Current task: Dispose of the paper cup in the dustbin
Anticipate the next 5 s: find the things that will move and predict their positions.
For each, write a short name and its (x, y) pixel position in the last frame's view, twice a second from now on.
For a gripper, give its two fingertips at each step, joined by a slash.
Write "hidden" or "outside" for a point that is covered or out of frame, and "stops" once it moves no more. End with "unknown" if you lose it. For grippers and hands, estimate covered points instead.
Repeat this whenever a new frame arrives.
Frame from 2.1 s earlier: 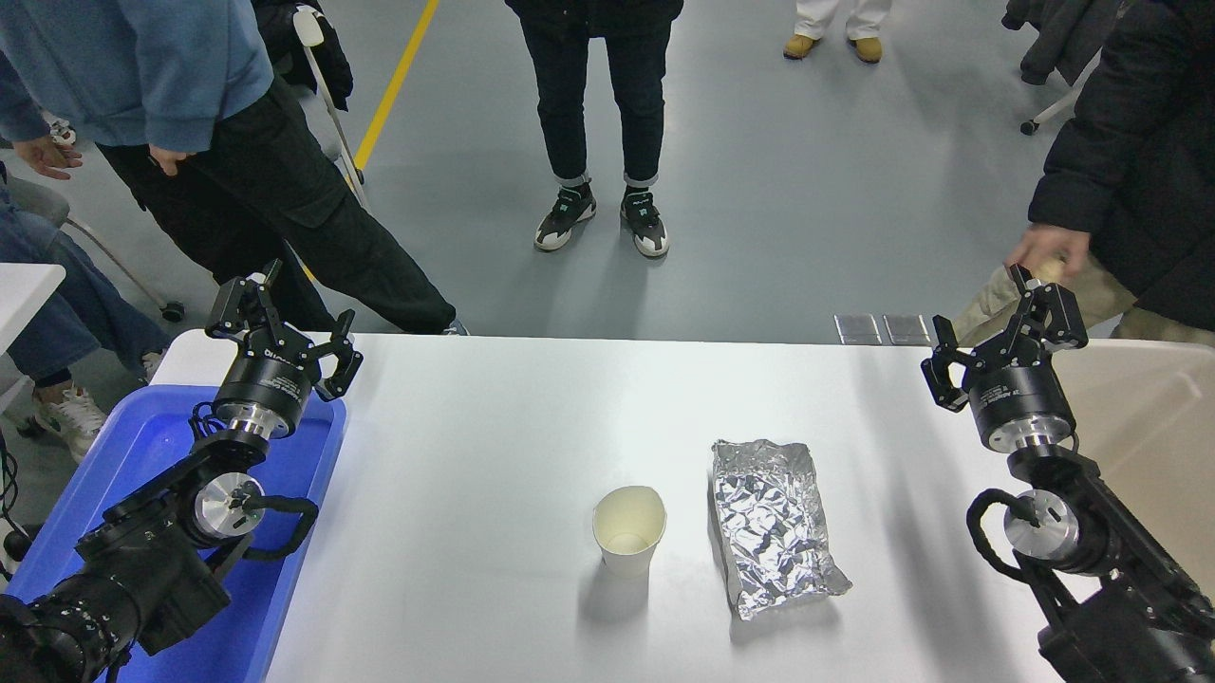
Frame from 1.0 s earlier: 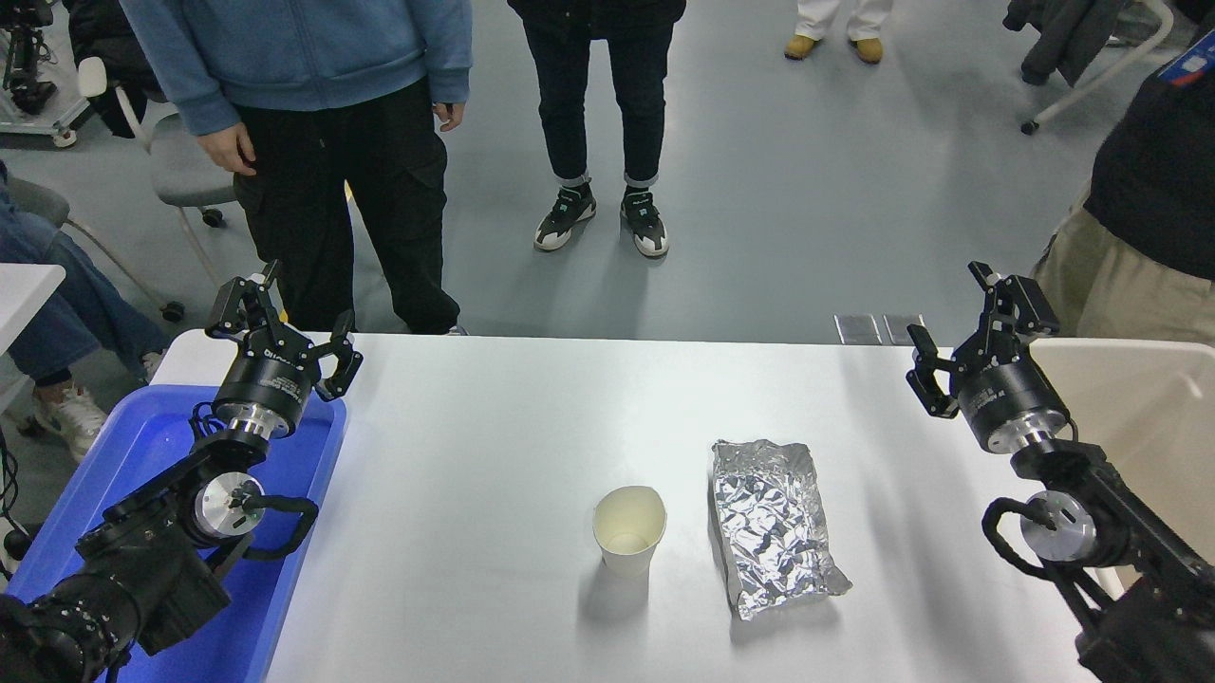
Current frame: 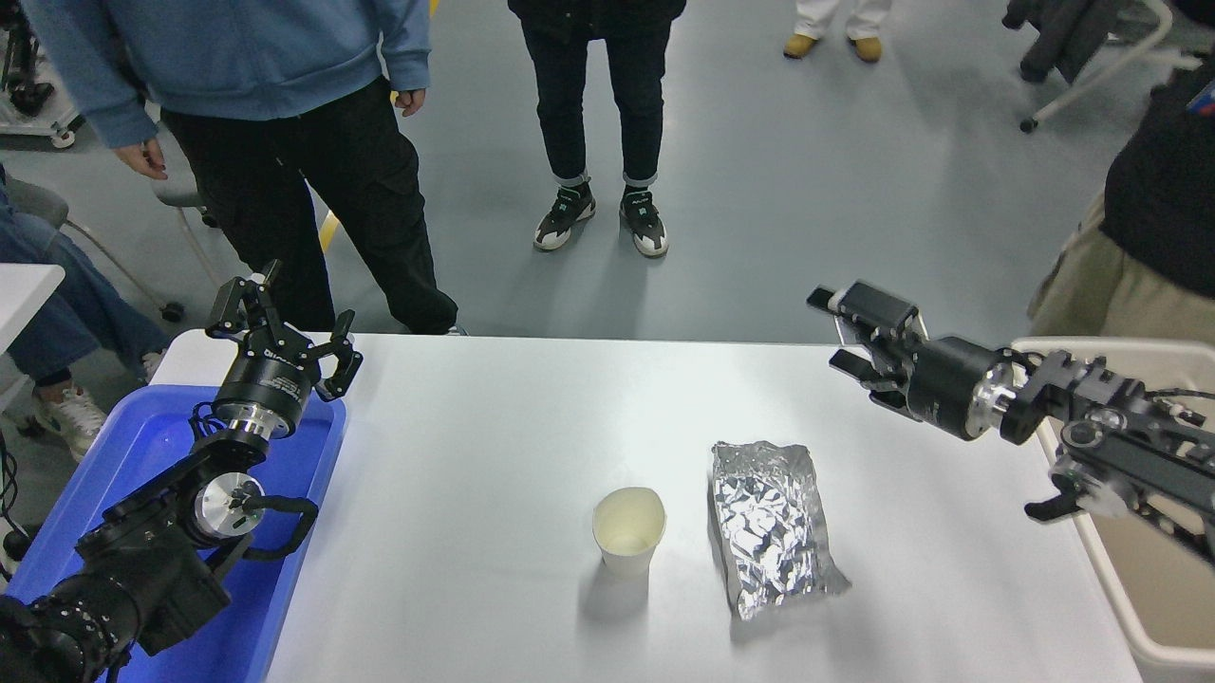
white paper cup: (628, 529) (628, 529) (628, 529) (628, 529) (628, 529) (631, 528) (644, 522) (639, 499) (617, 465) (602, 406) (645, 339)
robot's right gripper: (816, 288)/(832, 344) (706, 373)/(761, 371) (648, 439)/(697, 388) (616, 485)/(654, 422) (638, 501)/(678, 443) (646, 516)/(686, 463) (662, 494)/(662, 494) (659, 482)/(659, 482) (628, 435)/(628, 435) (594, 384)/(594, 384) (633, 306)/(633, 306)

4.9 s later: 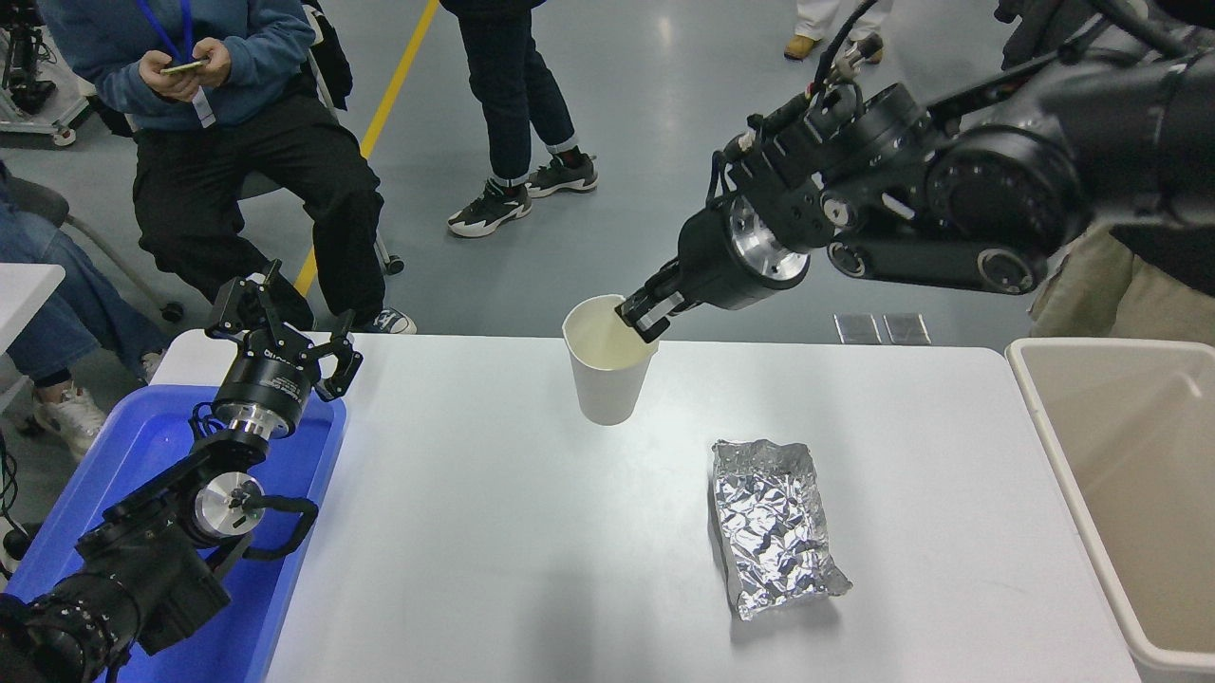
white paper cup: (609, 357) (788, 268) (977, 243) (1149, 299) hidden hidden (1207, 460) (1200, 495) hidden hidden hidden
robot's right gripper: (614, 330)/(614, 330) (792, 236)/(792, 236) (1011, 221)/(1011, 221) outside outside outside outside outside outside outside outside/(1155, 332)

